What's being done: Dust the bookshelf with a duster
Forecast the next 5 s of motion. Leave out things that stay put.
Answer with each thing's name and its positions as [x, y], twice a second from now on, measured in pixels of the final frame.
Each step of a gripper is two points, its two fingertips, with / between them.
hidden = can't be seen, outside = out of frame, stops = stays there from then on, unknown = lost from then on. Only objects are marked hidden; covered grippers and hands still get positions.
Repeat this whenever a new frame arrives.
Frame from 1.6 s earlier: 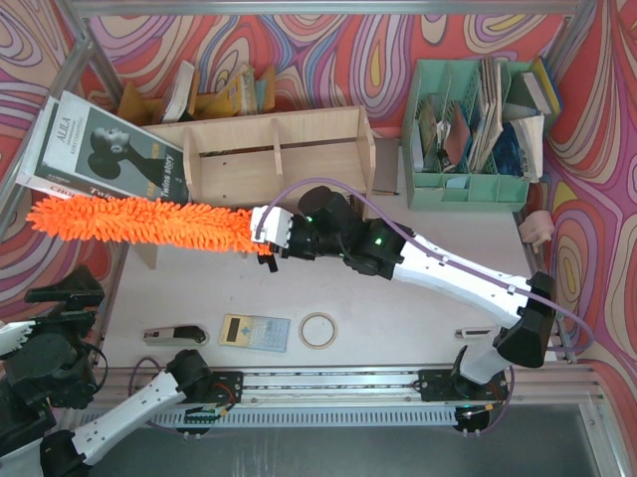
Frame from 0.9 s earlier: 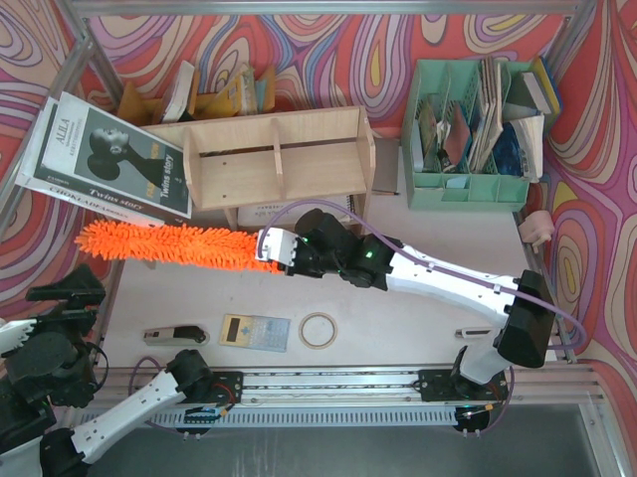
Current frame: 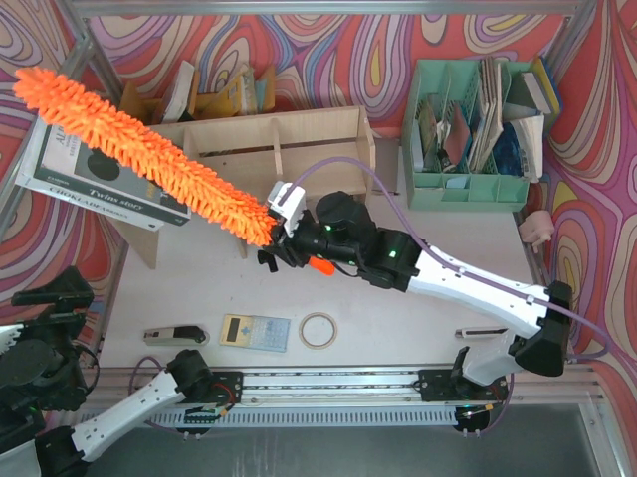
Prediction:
orange duster: [164, 169] [182, 185] [195, 202] [188, 210] [183, 209] [203, 199] [220, 184] [224, 178] [221, 181] [220, 177] [206, 172]
robot's left gripper: [54, 301]/[70, 268] [58, 298]/[73, 266] [60, 294]/[75, 263] [62, 293]/[78, 261] [63, 293]/[78, 262] [80, 280]/[103, 250] [87, 275]/[113, 245] [88, 274]/[115, 244] [90, 273]/[116, 244] [89, 274]/[116, 245] [101, 265]/[133, 237]
robot's right gripper: [263, 247]/[269, 237] [258, 267]/[264, 259] [248, 285]/[255, 277] [263, 289]/[270, 281] [253, 288]/[260, 280] [254, 293]/[261, 285] [264, 285]/[271, 278] [281, 260]/[291, 255] [265, 263]/[274, 257] [269, 244]/[278, 238] [264, 254]/[273, 247]

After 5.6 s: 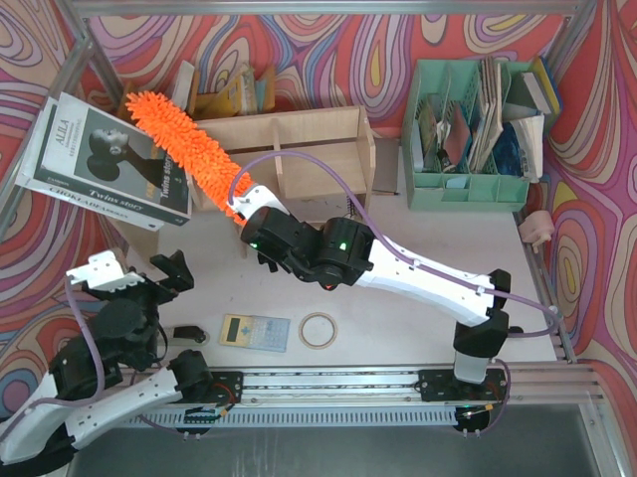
orange duster: [219, 181] [225, 176] [215, 181] [207, 189] [234, 181] [247, 176] [266, 169] [247, 174] [266, 171] [316, 156] [336, 157]
robot's right gripper: [284, 248]/[292, 240] [292, 239]/[301, 232] [290, 242]/[298, 235] [294, 247]/[303, 239] [304, 246]/[313, 238] [288, 253]/[297, 245] [334, 235]/[343, 228] [302, 244]/[310, 237] [320, 240]/[329, 233] [354, 230]/[364, 225] [382, 223]/[392, 218]

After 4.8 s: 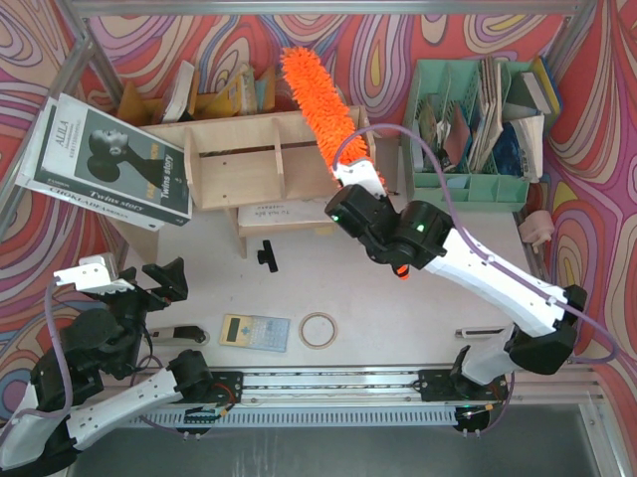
orange duster: [343, 155] [322, 161] [341, 155] [323, 155] [286, 200] [280, 241] [272, 233] [271, 233] [278, 251] [291, 262] [293, 258]
robot's right gripper: [376, 226]/[386, 221] [353, 233]/[363, 227] [377, 224]/[387, 220] [367, 224]/[377, 219] [330, 278]/[340, 271] [327, 311]/[336, 304] [319, 305]/[328, 298] [314, 302]/[323, 295] [320, 311]/[328, 304] [340, 334]/[348, 326] [348, 327]/[356, 319]

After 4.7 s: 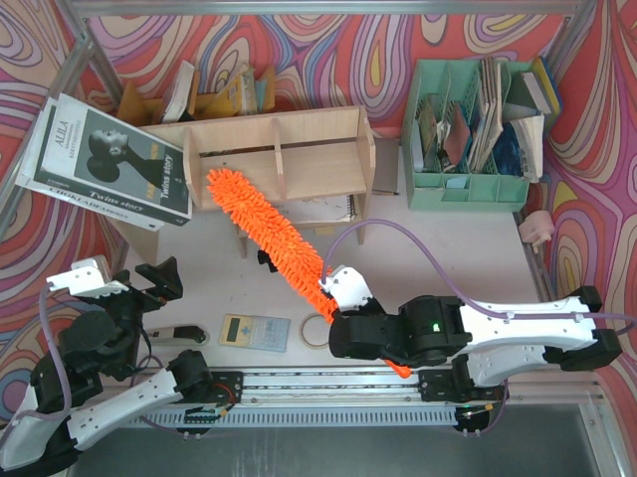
orange duster: [302, 267] [287, 251] [283, 221] [291, 221] [291, 228] [293, 250] [297, 245] [294, 248] [277, 242] [276, 248] [284, 244]
robot's right gripper: [352, 332]/[360, 325] [337, 320]/[346, 312] [321, 296]/[331, 290] [327, 301]/[337, 296] [326, 305]/[336, 299] [327, 318]/[337, 313] [335, 311]/[345, 306] [330, 319]/[340, 314] [315, 312]/[325, 306] [317, 317]/[327, 310] [324, 313]/[333, 307]

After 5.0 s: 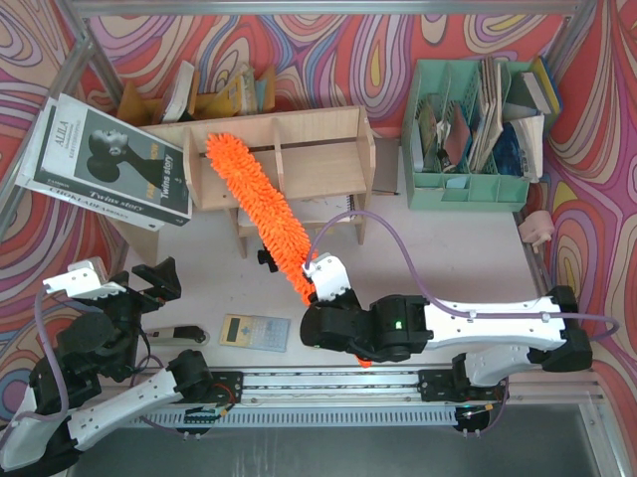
orange duster: [285, 243] [291, 229] [336, 203] [337, 232] [335, 246] [350, 244] [367, 245] [336, 246] [362, 242] [360, 239] [367, 233]
robot's right gripper: [324, 314]/[334, 308] [329, 303]/[339, 297] [361, 288]/[372, 284] [359, 315]/[369, 311] [358, 325]/[367, 321] [376, 311]/[387, 308] [383, 313]/[393, 310] [358, 317]/[369, 314] [362, 316]/[373, 313] [373, 309]/[383, 307] [380, 301]/[391, 300]

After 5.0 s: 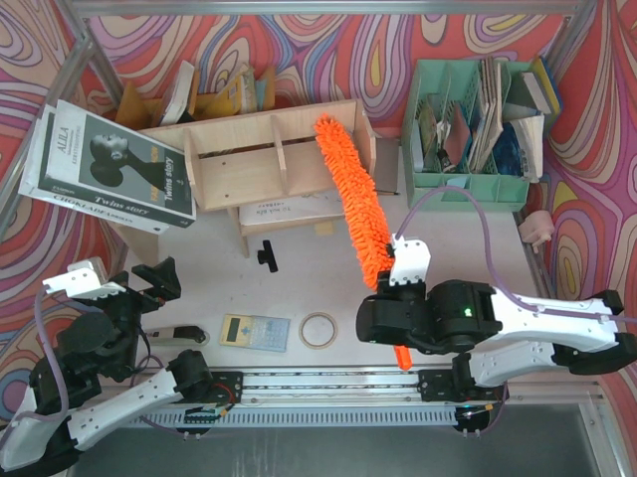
orange duster: [365, 235] [377, 221] [360, 230] [328, 225] [327, 237] [325, 222] [286, 185] [249, 173] [245, 167] [242, 162] [269, 157]
robot's right gripper: [378, 303]/[389, 302] [387, 297]/[398, 296] [373, 307]/[384, 306] [333, 310]/[343, 307] [343, 318]/[353, 315] [349, 306]/[359, 302] [325, 283]/[335, 278] [247, 256]/[258, 251] [224, 253]/[234, 248] [260, 241]/[270, 237] [298, 227]/[309, 224]

